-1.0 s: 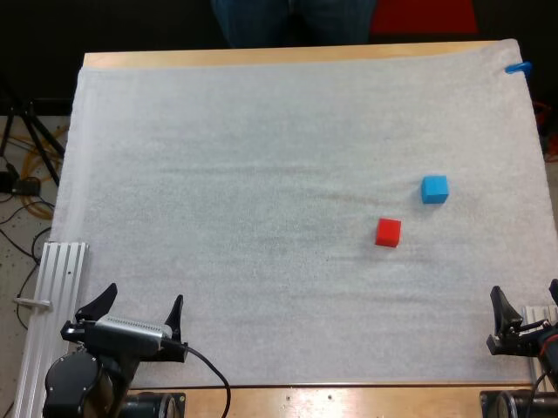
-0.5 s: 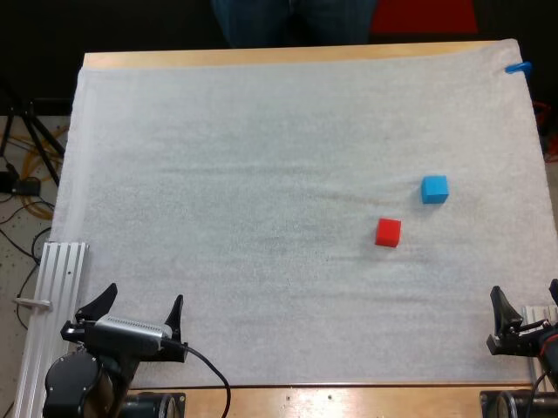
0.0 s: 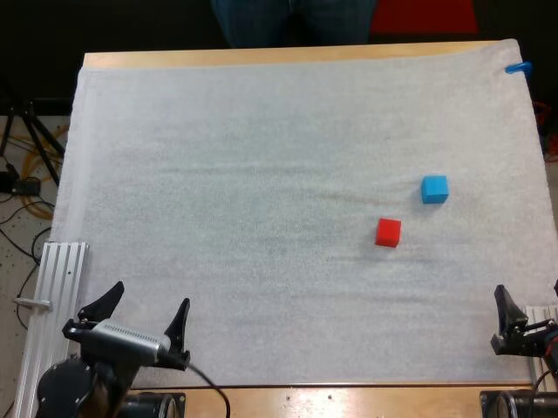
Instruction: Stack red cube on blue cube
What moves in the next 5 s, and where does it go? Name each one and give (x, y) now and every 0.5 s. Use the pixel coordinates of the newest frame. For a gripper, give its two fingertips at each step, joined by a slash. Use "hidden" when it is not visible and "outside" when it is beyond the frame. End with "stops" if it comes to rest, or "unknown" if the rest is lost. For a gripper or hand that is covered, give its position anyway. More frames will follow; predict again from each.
red cube: (388, 233) (388, 233) (388, 233) (388, 233) (388, 233) (388, 233) hidden hidden hidden hidden (439, 178)
robot's left gripper: (123, 290)/(182, 302) (153, 266)/(206, 300) (205, 255)/(249, 302) (202, 250)/(248, 295) stops
robot's right gripper: (499, 294)/(556, 278) (505, 268)/outside (501, 259)/outside (458, 241)/(504, 205) (399, 223)/(433, 188) (383, 228)/(413, 196) (378, 244)/(407, 215) (384, 241)/(404, 221) (407, 204)/(431, 182) (429, 186)/(455, 168) (431, 180)/(457, 164)

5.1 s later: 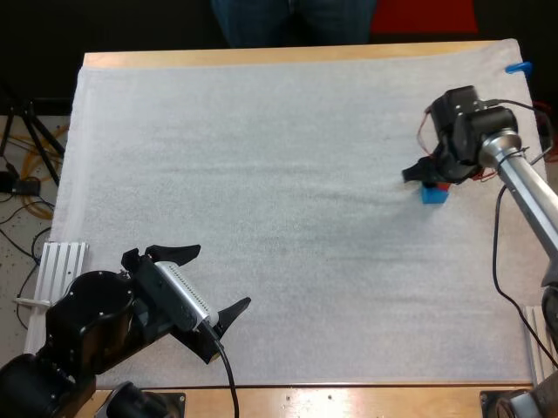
robot's left gripper: (201, 253)/(247, 297) (201, 253)/(247, 297) (201, 253)/(247, 297) (201, 253)/(247, 297) (182, 240)/(234, 277) (104, 213)/(169, 225) (95, 220)/(162, 230) (57, 319)/(131, 330) (80, 343)/(148, 351) (97, 295)/(160, 298) (106, 297)/(166, 299)
robot's right gripper: (434, 179)/(462, 165) (431, 181)/(458, 167) (430, 181)/(459, 166) (434, 170)/(463, 155) (458, 125)/(496, 107) (490, 141)/(532, 125) (549, 190)/outside outside (555, 303)/outside (533, 282)/outside (525, 290)/outside

